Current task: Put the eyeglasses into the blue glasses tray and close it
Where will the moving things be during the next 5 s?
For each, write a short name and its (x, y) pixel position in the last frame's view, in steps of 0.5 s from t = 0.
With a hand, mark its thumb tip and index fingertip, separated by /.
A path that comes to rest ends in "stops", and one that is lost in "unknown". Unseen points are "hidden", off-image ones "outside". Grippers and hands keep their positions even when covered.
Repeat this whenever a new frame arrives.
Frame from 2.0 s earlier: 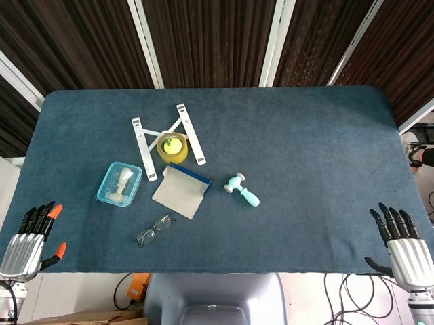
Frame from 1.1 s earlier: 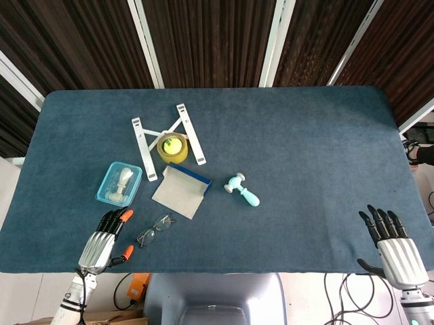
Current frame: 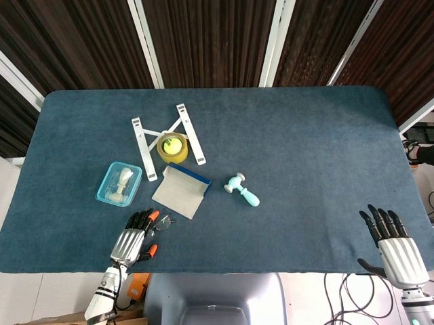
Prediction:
wire-frame eyeglasses: (155, 230) (153, 227) (146, 223) (147, 223) (147, 222) (145, 219) (143, 216) (146, 209) (169, 196) (181, 185) (182, 182)
left robot hand: (155, 245)/(158, 212) (148, 238)/(147, 204) (138, 229)/(138, 203) (145, 225)/(147, 207) (148, 222)/(149, 215) (146, 219)/(146, 215) (142, 216)/(143, 213) (145, 209)/(146, 207) (168, 197)/(169, 193) (180, 186)/(182, 182) (182, 182)/(183, 179)

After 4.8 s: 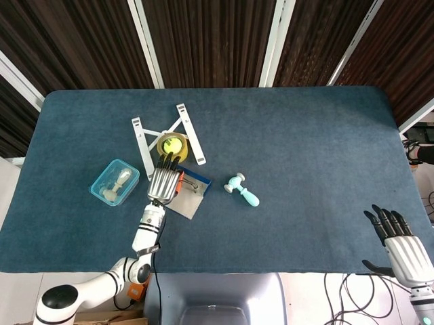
left robot hand: (181, 181)/(182, 178) (184, 183)/(185, 179) (186, 183)/(187, 180) (186, 182)/(187, 178) (184, 180)/(186, 174) (183, 183)/(188, 162) (168, 209)/(176, 185) (168, 217)/(175, 196) (172, 213)/(178, 194) stops
right robot hand: (363, 261)/(364, 211) (363, 261)/(365, 211) (363, 261)/(365, 211) (364, 261)/(367, 211) (364, 261)/(367, 211) (363, 262)/(365, 212) (360, 266)/(359, 216) stops

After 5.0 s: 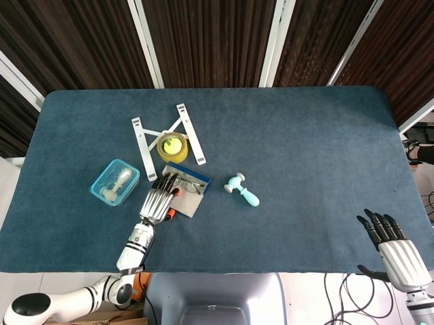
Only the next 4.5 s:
wire-frame eyeglasses: (184, 183) (184, 183) (182, 186) (176, 194) (169, 197) hidden hidden hidden hidden hidden
blue glasses case with grey lining: (182, 189) (182, 187) (182, 187) (176, 194) (170, 196) stops
left robot hand: (174, 210)/(179, 193) (172, 203)/(176, 194) (173, 200)/(175, 195) (164, 203)/(166, 199) (160, 196)/(162, 192) (167, 194)/(170, 188) (170, 193)/(174, 182) (173, 194)/(178, 176) (166, 192)/(172, 170) (86, 246)/(85, 209)

